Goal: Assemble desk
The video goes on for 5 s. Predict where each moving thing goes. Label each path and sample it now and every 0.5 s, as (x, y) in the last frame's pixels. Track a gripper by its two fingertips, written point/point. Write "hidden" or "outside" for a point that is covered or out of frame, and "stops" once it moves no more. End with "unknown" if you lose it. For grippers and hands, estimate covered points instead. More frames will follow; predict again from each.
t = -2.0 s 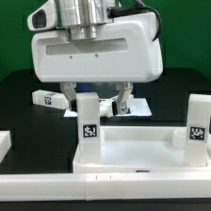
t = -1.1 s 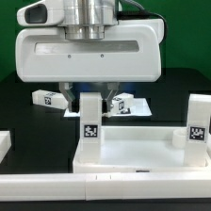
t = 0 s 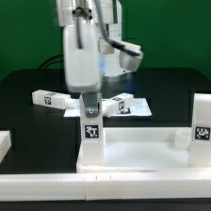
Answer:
gripper: (96, 111)/(93, 115) (101, 110)/(95, 116) (86, 111)/(111, 116) (80, 111)/(111, 113) (88, 109)/(100, 111) (98, 107)/(98, 112) (98, 106)/(103, 115) (89, 109)/(114, 116) (74, 113)/(117, 115) (81, 113)/(99, 115) (80, 112)/(98, 114)

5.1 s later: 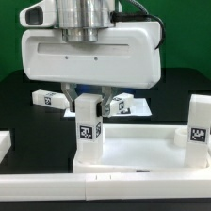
white desk top: (143, 153) (143, 154) (143, 154) (143, 154) (143, 154) (143, 154) (142, 153) (141, 150) (138, 147) (129, 142) (141, 138)
white desk leg: (89, 129) (89, 129) (91, 130) (94, 133) (94, 133) (94, 133) (94, 133) (95, 132) (101, 132) (123, 131) (172, 123)
white desk leg: (198, 132) (198, 131) (199, 130) (201, 128) (201, 128) (201, 128) (201, 127) (200, 125) (197, 120) (184, 108) (171, 95)
gripper: (80, 112)/(98, 114) (79, 94)/(117, 96) (78, 96)/(119, 99) (98, 98)/(129, 104) (123, 105)/(131, 117) (130, 110)/(136, 122) (131, 126)/(137, 142) (134, 130)/(137, 139) (123, 126)/(125, 128) (105, 127)/(108, 128) (104, 128)/(107, 129)

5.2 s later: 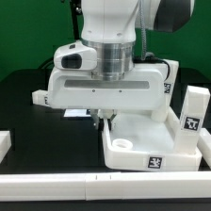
white desk top: (145, 137) (141, 133) (124, 128) (114, 124) (119, 127) (134, 135) (139, 142) (140, 147) (141, 153) stops
white desk leg: (192, 120) (200, 108) (181, 104) (168, 99) (169, 102) (182, 106) (186, 108) (185, 110) (185, 112) stops
white desk leg: (165, 90) (144, 86) (112, 82) (89, 78) (88, 80) (99, 88) (100, 95) (98, 103) (96, 110) stops
gripper: (103, 129)/(106, 129) (100, 132)/(103, 131) (97, 132)/(99, 131) (98, 133)/(99, 132) (118, 139)/(118, 138) (125, 143)/(124, 141) (143, 160)/(143, 158) (141, 165)/(141, 163) (139, 168)/(139, 166) (138, 175)/(138, 158) (137, 133)/(148, 116)

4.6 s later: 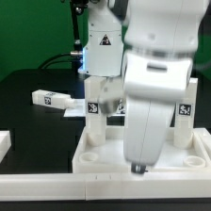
white desk leg: (117, 105) (117, 105) (117, 105) (117, 105) (117, 105) (117, 105) (117, 105) (117, 105) (117, 105) (115, 105) (110, 104)
gripper: (139, 169)/(141, 147) (135, 135)/(150, 118) (121, 95)/(144, 85) (120, 75)/(145, 69) (121, 70)/(122, 62) (125, 76)/(118, 66) (129, 79)/(111, 71) (123, 99)/(106, 89) (113, 112)/(98, 100) (116, 115)/(103, 103) (99, 111)/(95, 105)

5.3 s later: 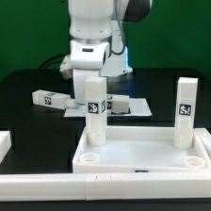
white desk leg: (107, 103) (94, 104) (87, 106) (75, 109) (73, 110) (71, 112) (71, 113) (71, 113) (71, 113) (71, 113) (69, 107)
gripper: (91, 105)/(93, 99) (79, 102)/(87, 98) (80, 102)/(91, 99) (77, 103)/(88, 103) (75, 105)/(84, 107) (75, 95)/(95, 98) (64, 83)/(85, 84) (46, 97)/(66, 101) (50, 104)/(70, 109) (54, 110)/(74, 115) (58, 110)/(67, 112)

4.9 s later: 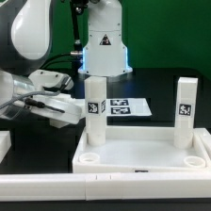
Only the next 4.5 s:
white desk leg: (71, 113) (60, 84) (51, 81) (44, 69) (65, 64) (80, 70) (115, 78) (156, 85) (186, 96) (199, 109)
gripper: (59, 111)/(68, 113) (47, 81)/(57, 81) (42, 76)/(53, 75) (32, 58)/(46, 56) (38, 42)/(56, 40) (72, 52)/(92, 50) (140, 48)/(162, 47) (161, 61)/(183, 60) (170, 68)/(192, 68) (190, 92)/outside

